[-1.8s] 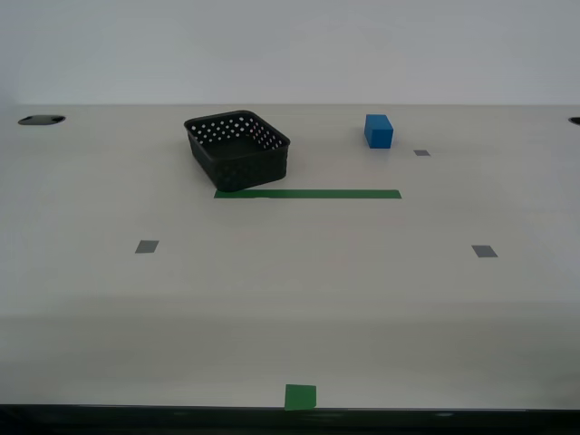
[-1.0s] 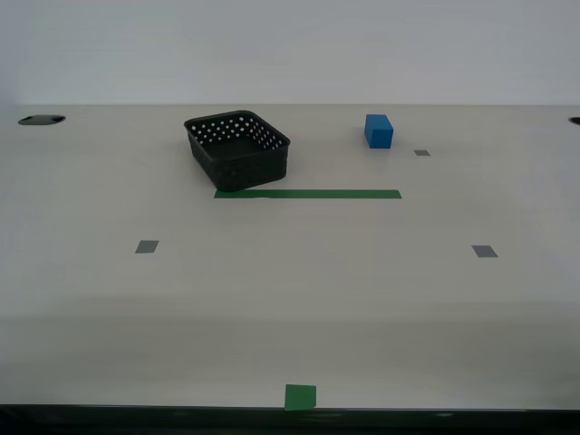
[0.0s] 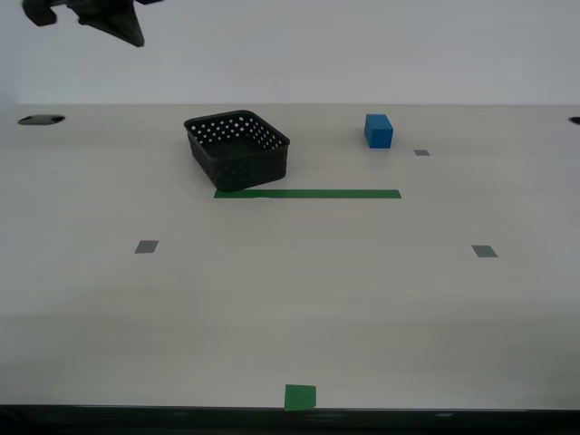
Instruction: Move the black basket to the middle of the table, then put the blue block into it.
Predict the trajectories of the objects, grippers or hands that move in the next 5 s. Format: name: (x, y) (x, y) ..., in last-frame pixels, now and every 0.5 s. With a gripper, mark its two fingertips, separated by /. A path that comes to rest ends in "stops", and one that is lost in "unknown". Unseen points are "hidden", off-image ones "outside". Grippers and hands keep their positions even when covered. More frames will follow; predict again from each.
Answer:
black perforated basket: (237, 150) (237, 150) (236, 150) (236, 150) (271, 155) (305, 160) (314, 175) (302, 190) stops
left gripper: (140, 46)/(143, 43) (156, 86)/(165, 81) (172, 127)/(187, 119) (188, 167)/(209, 157) (227, 160)/(241, 155) (266, 153)/(272, 152) (274, 155)/(280, 155) (259, 152)/(282, 155) (190, 67)/(212, 72) (140, 47)/(163, 53) (134, 52)/(158, 57)
right gripper: outside outside outside outside outside outside outside outside outside (429, 5)/(468, 7) (386, 70)/(422, 70)

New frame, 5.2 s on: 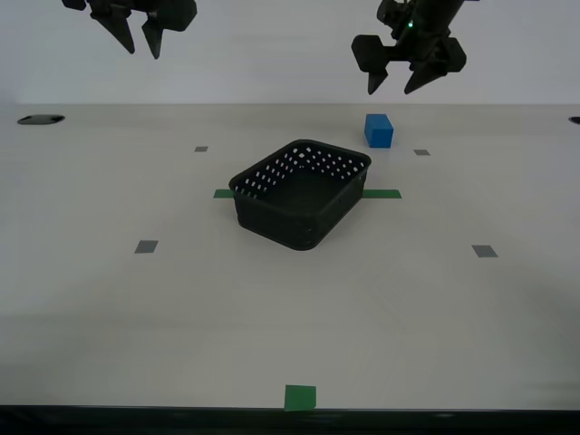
blue block: (379, 131) (371, 129) (372, 129) (377, 83) (341, 73) (296, 109) (304, 149) (319, 184) stops
left gripper: (132, 53)/(156, 59) (135, 54)/(159, 59) (140, 54)/(162, 59) (142, 52)/(164, 56) (144, 46)/(167, 51) stops
right gripper: (370, 94)/(405, 93) (357, 130)/(391, 129) (363, 133)/(386, 133) (368, 88)/(395, 86) (333, 80)/(362, 73) (290, 117)/(322, 103) (300, 157)/(331, 141) (310, 186)/(349, 170) (303, 180)/(342, 166) (299, 178)/(338, 163) (297, 177)/(336, 162)

